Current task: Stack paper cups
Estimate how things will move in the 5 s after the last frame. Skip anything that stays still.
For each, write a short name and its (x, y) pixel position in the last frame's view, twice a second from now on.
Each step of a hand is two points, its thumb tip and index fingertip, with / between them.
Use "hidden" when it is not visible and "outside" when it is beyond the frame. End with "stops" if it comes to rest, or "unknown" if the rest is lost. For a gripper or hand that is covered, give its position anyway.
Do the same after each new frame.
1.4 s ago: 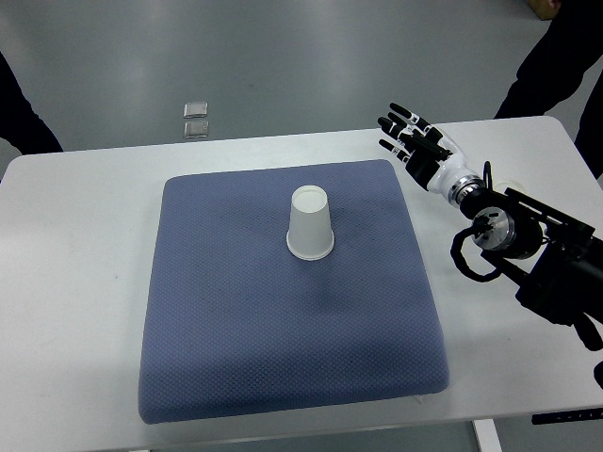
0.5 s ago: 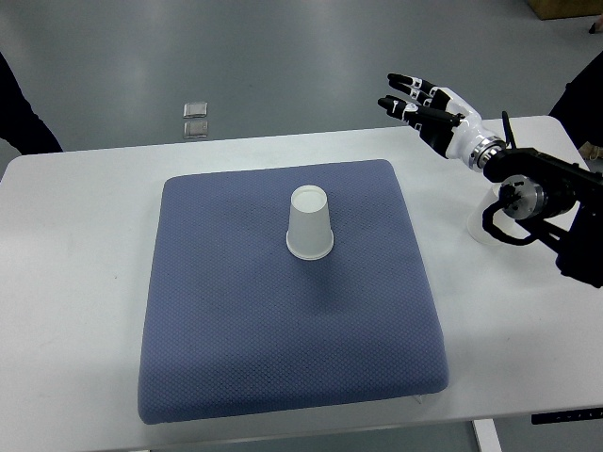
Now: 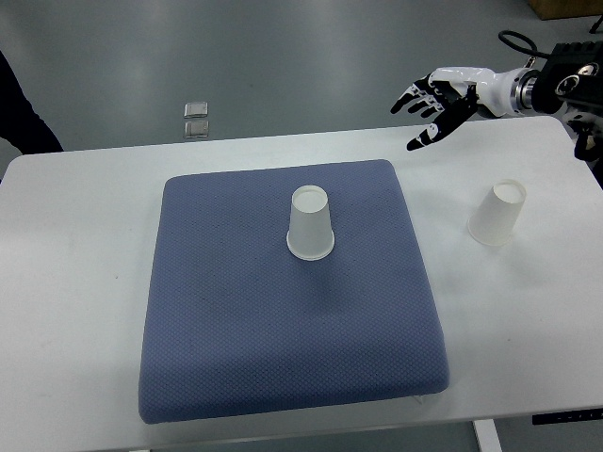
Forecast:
white paper cup: (497, 214) (497, 214) (497, 214) (497, 214) (497, 214) (497, 214) (500, 214) (506, 214) (510, 198) (509, 106) (445, 83)
black and white robot hand: (409, 147)/(393, 111) (443, 159)/(422, 127) (477, 170)/(452, 143) (511, 182)/(481, 158) (500, 204)/(476, 179) (497, 220)/(477, 195) (504, 224)/(485, 199) (504, 217)/(489, 197) (503, 197)/(491, 180) (502, 102)/(484, 85) (439, 79)/(418, 63)

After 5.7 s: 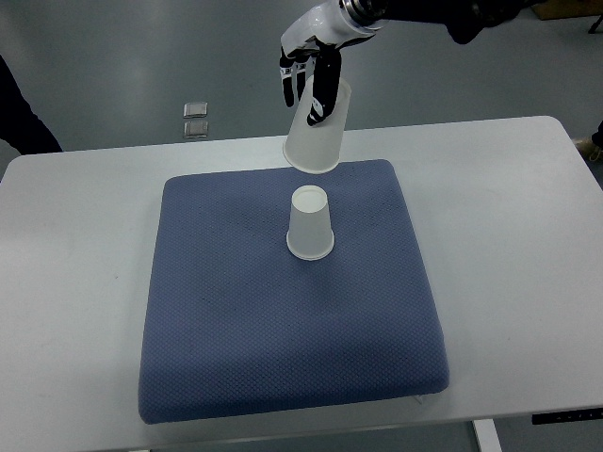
white paper cup: (317, 126) (318, 145) (310, 164) (309, 176) (314, 180) (314, 177) (315, 174) (317, 182) (321, 197) (320, 210) (310, 218)
black and white robot hand: (310, 123)/(289, 105) (313, 142)/(293, 124) (304, 160)/(285, 142) (303, 172)/(284, 155) (305, 177)/(287, 160) (306, 175)/(288, 157) (307, 171)/(289, 154) (309, 179)/(292, 161) (315, 194)/(299, 176) (313, 199)/(295, 177) (286, 170)/(266, 137)

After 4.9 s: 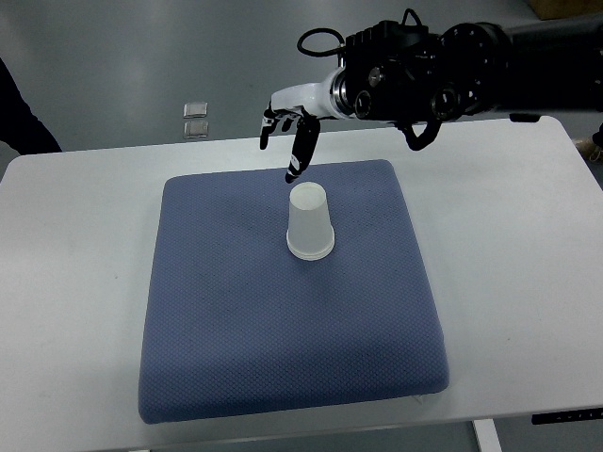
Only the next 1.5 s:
black and white robot hand: (288, 181)/(263, 148) (279, 131)/(279, 98) (336, 101)/(349, 80) (371, 98)/(383, 75)

